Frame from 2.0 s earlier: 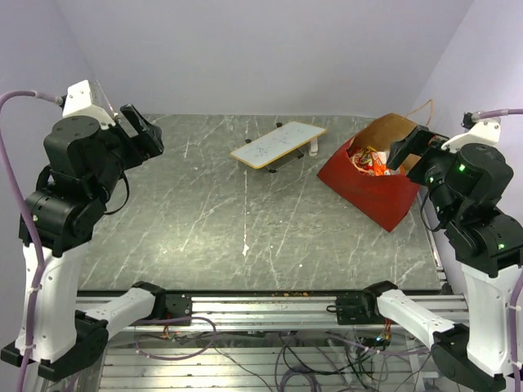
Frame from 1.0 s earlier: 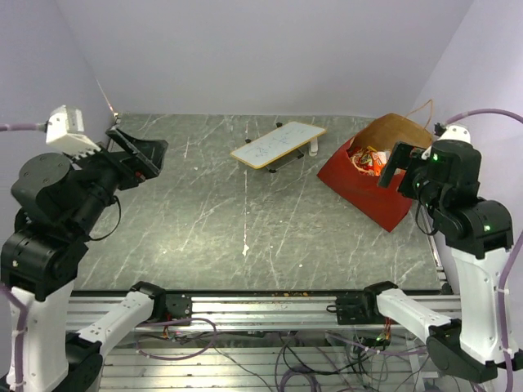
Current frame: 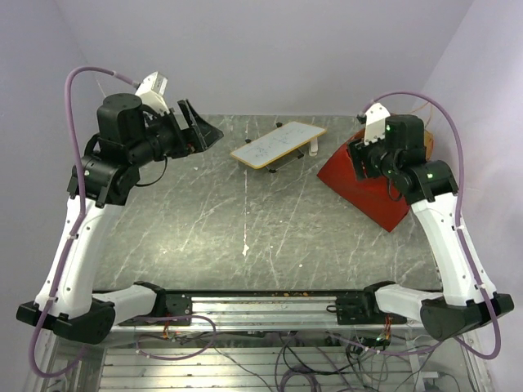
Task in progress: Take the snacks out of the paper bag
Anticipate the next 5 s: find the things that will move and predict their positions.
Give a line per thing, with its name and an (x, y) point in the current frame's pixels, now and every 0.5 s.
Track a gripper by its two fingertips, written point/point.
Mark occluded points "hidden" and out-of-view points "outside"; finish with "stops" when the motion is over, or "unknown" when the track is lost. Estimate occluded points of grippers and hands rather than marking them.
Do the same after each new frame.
red paper bag: (378, 170) (378, 170) (378, 170) (373, 174) (356, 185) (314, 206) (286, 209) (288, 209) (288, 209) (286, 209) (275, 209)
orange snack packet: hidden hidden hidden hidden (352, 189) (303, 206) (286, 207) (286, 207) (286, 207) (284, 208) (275, 212)
small red snack packet: hidden hidden hidden hidden hidden (282, 200) (258, 198) (258, 198) (258, 198) (258, 197) (253, 195)
robot's left gripper: (198, 138)/(221, 133) (194, 152)/(214, 147) (188, 169)/(207, 164) (186, 176)/(203, 170) (187, 182)/(203, 174) (174, 201)/(190, 189) (165, 217)/(177, 201) (198, 191)/(212, 171) (230, 200)/(246, 188) (240, 195)/(245, 191) (226, 176)/(226, 176)
robot's right gripper: (354, 165)/(376, 156) (346, 171)/(368, 163) (332, 176)/(357, 167) (337, 174)/(338, 173) (294, 189)/(295, 189) (218, 195)/(220, 194) (198, 182)/(218, 175) (290, 162)/(326, 149) (338, 150)/(375, 150) (341, 160)/(355, 163) (319, 169)/(320, 169)

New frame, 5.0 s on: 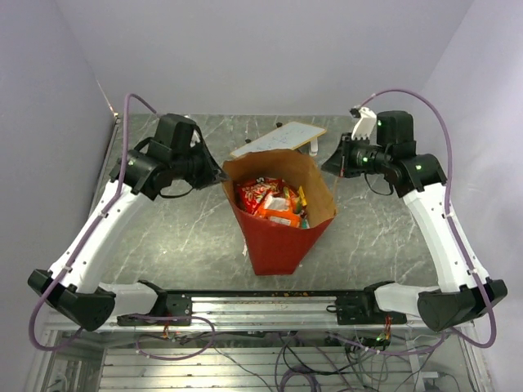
red paper bag: (278, 209) (213, 212) (210, 203) (214, 208) (216, 209) (214, 208) stops
orange snack packet: (278, 212) (214, 216) (207, 216) (215, 221) (216, 221) (214, 220) (215, 217) (228, 195) (300, 160) (353, 182) (342, 190)
small red snack packet: (256, 195) (201, 192) (215, 185) (221, 189) (223, 190) (220, 186) (219, 185) hidden (221, 185) stops
robot's left gripper: (228, 177)/(228, 177) (185, 158)/(185, 158) (203, 157)/(203, 157) (205, 158)/(205, 158) (203, 161)/(203, 161) (206, 173)/(206, 173) (207, 166)/(207, 166) (204, 162)/(204, 162) (206, 160)/(206, 160) (208, 159)/(208, 159) (212, 167)/(212, 167)
robot's right gripper: (322, 167)/(323, 167) (257, 186)/(258, 186) (242, 222)/(243, 221) (253, 213)/(259, 209) (250, 203)/(266, 187) (222, 223)/(235, 213) (215, 219)/(220, 215) (228, 190)/(229, 189) (313, 161)/(314, 161) (359, 178)/(361, 179) (349, 185)/(350, 186)

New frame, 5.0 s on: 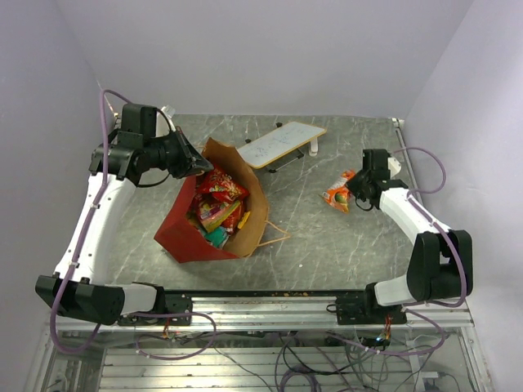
red paper bag: (214, 204) (215, 204) (217, 207) (221, 212) stops
orange snack packet: (341, 191) (346, 202) stops
small red snack packet: (221, 185) (222, 186) (226, 190) (229, 195) (229, 194) (229, 194) (228, 194) (232, 194) (253, 187) (312, 181) (367, 207)
colourful fruit candy packet: (216, 212) (216, 213) (218, 216) (221, 220) stops
robot's left gripper: (213, 167)/(213, 167) (215, 165)/(215, 165) (229, 175)/(229, 175) (227, 191)/(227, 191) (226, 182)/(226, 182) (224, 173)/(224, 173) (221, 171)/(221, 171) (218, 171)/(218, 171) stops
robot's right gripper: (349, 186)/(350, 187) (357, 206)/(368, 217) (335, 191)/(349, 200) (296, 172)/(311, 175) (253, 191)/(266, 184) (228, 202)/(241, 190) (230, 212)/(240, 198) (235, 202)/(236, 201) (255, 193)/(256, 193) (314, 182)/(315, 182) (373, 201)/(374, 202)

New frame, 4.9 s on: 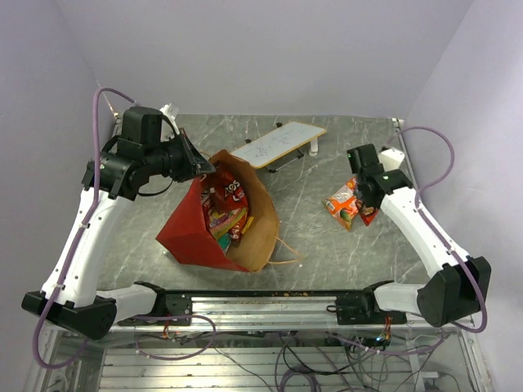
small red snack packet: (367, 206) (368, 216) (370, 224) stops
red Doritos bag: (224, 198) (224, 198) (224, 197) (222, 196) (223, 197) (223, 197) (225, 198) (230, 200) (240, 199) (267, 174) (325, 157)
colourful fruit candy packet: (224, 220) (223, 220) (223, 219) (221, 218) (221, 219) (221, 220) (222, 224) (224, 231) (228, 236) stops
robot's right gripper: (369, 196)/(370, 197) (370, 220)/(371, 220) (361, 206)/(372, 211) (329, 181)/(342, 186) (256, 194)/(269, 187) (219, 210)/(230, 198) (207, 197)/(223, 186) (220, 191)/(221, 191) (241, 187)/(242, 186) (271, 151)/(272, 150) (335, 116)/(337, 116)

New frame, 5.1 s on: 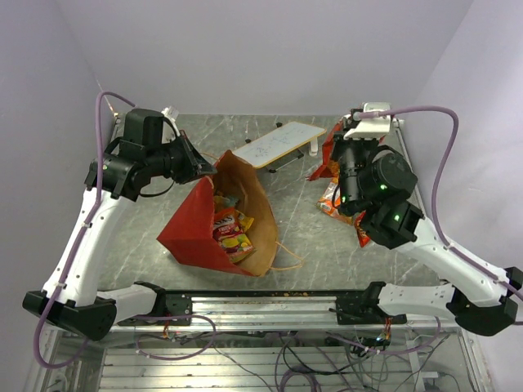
red Doritos bag: (345, 154) (370, 181) (386, 221) (366, 209) (357, 206) stops
robot's left gripper: (215, 170)/(215, 170) (217, 170)/(217, 170) (223, 174)/(223, 174) (223, 175)/(223, 175) (220, 179)/(220, 179) (218, 182)/(218, 182) (217, 184)/(217, 184) (217, 184)/(217, 184) (217, 186)/(217, 186) (215, 195)/(215, 195) (216, 195)/(216, 195)
robot's right gripper: (346, 117)/(347, 117) (401, 152)/(403, 152) (403, 201)/(405, 201) (359, 179)/(360, 179) (338, 188)/(342, 188) (327, 173)/(351, 172) (261, 219)/(275, 206) (230, 238)/(241, 227) (221, 248)/(237, 230) (235, 235)/(237, 233) (234, 233)/(242, 227)

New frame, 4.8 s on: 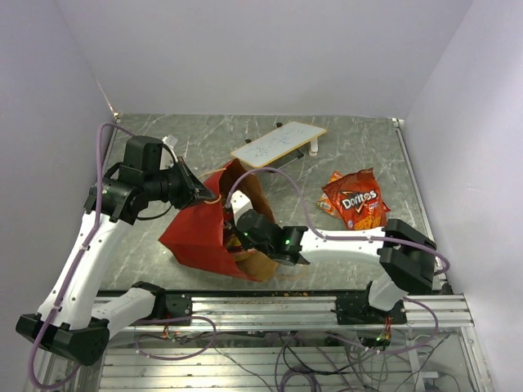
colourful fruit candy packet: (235, 238) (235, 239) hidden (240, 240) (240, 241) (238, 240) (241, 236) (243, 231) (257, 218) (295, 191) (330, 188)
robot's right gripper: (237, 230)/(238, 229) (230, 251)/(249, 232) (235, 245)/(238, 242) (242, 235)/(243, 234) (242, 231)/(246, 227) (220, 238)/(241, 221) (235, 222)/(242, 218) (241, 217)/(242, 216) (253, 206)/(254, 205) (303, 168)/(304, 168) (369, 170)/(371, 170)

